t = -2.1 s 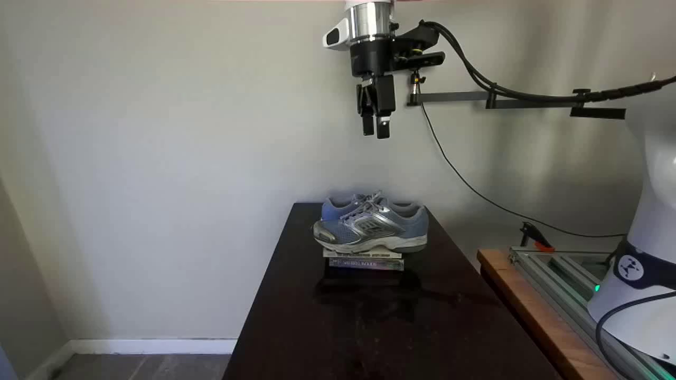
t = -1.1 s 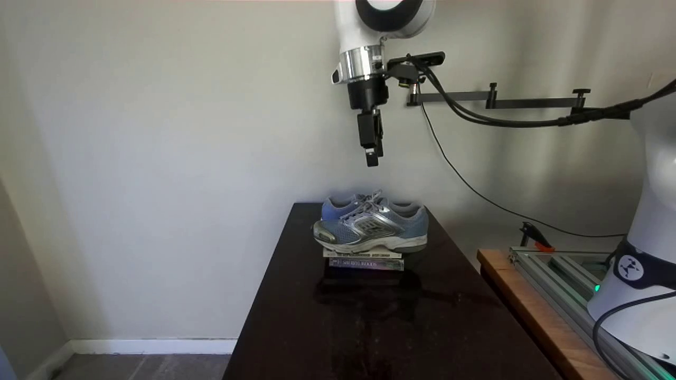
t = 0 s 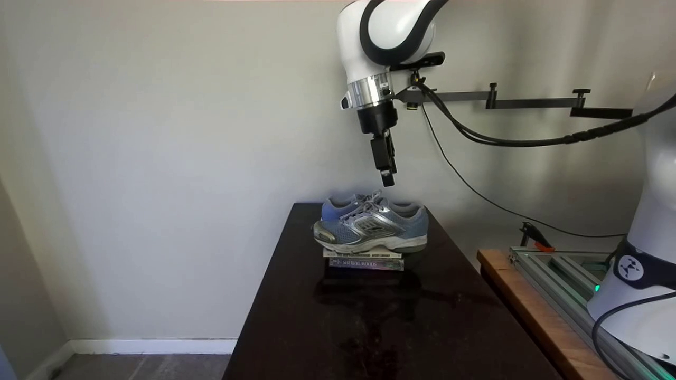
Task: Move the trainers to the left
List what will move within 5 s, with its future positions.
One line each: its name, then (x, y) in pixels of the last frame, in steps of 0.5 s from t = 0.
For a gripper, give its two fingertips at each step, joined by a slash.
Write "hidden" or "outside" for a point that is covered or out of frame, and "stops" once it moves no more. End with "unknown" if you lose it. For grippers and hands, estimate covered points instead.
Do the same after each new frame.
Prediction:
blue and silver trainer: (373, 228) (373, 228) (373, 228) (373, 228) (373, 228) (373, 228) (369, 225) (355, 220) (334, 217) (327, 221) (326, 239)
gripper: (393, 173)/(389, 185) (396, 178)/(395, 189) (399, 186)/(401, 197) (392, 194)/(394, 205) (394, 200)/(398, 211) (394, 203)/(396, 213) (393, 209)/(393, 213) (381, 210)/(381, 211) (357, 204)/(357, 205) (351, 204)/(352, 205) (345, 214)/(347, 215)

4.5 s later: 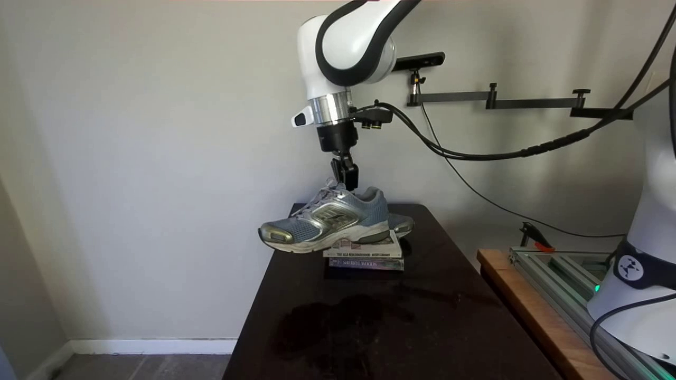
blue and silver trainer: (326, 222) (326, 241) (326, 260) (325, 279) (326, 295) (327, 300) stops
gripper: (351, 204)/(352, 205) (344, 214)/(346, 216) (331, 232)/(334, 233) (323, 241)/(326, 242) (320, 257)/(324, 257) (318, 260)/(322, 261) (313, 259)/(322, 261) (300, 221)/(326, 231) (324, 186)/(346, 200) (349, 182)/(359, 195) (357, 186)/(354, 197)

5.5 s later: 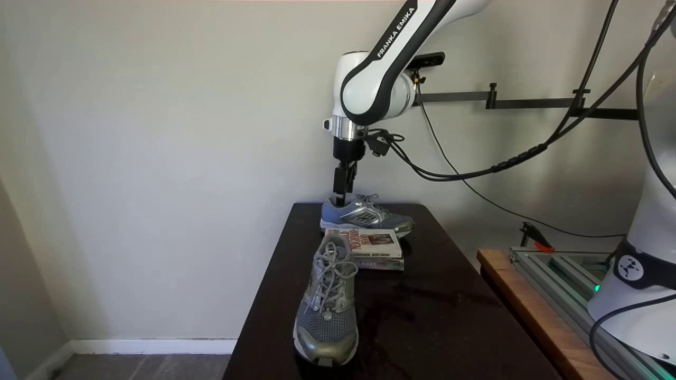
blue and silver trainer: (364, 217) (364, 217) (364, 217) (362, 217) (363, 217) (371, 209) (378, 197) (380, 192) (386, 199) (391, 206) (393, 214)
gripper: (349, 192)/(341, 205) (342, 200)/(334, 214) (340, 208)/(334, 220) (338, 214)/(336, 218) (339, 213)/(338, 215) (348, 201)/(348, 202) (354, 187)/(354, 189) (354, 184)/(354, 185) (356, 187)/(355, 188) (360, 193)/(358, 194) (359, 198)/(356, 199)

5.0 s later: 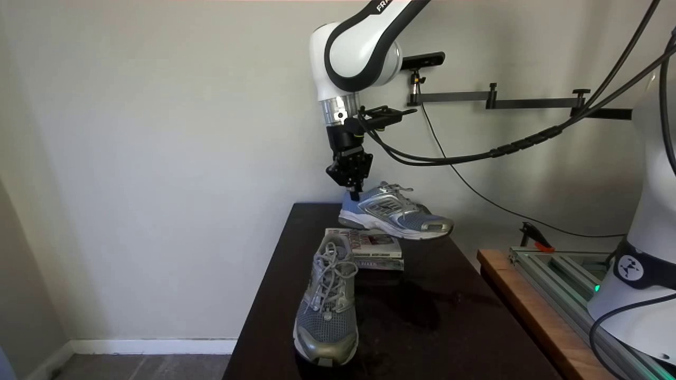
blue and silver trainer: (393, 214) (395, 221) (403, 236) (407, 250) (411, 263) (407, 271) (396, 285) (389, 297) (387, 301) stops
gripper: (359, 198)/(356, 199) (360, 202)/(358, 203) (366, 214)/(363, 216) (365, 224)/(361, 225) (367, 238)/(363, 239) (366, 238)/(363, 240) (363, 246)/(360, 248) (356, 255)/(352, 256) (359, 255)/(349, 257) (368, 249)/(338, 257) (377, 239)/(335, 252)

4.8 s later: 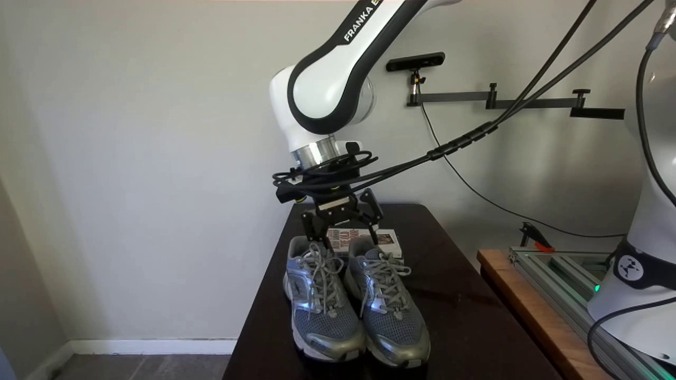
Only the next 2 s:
gripper: (375, 243)/(334, 254) (384, 229)/(342, 245) (394, 207)/(359, 229) (393, 201)/(368, 224) (390, 198)/(379, 220)

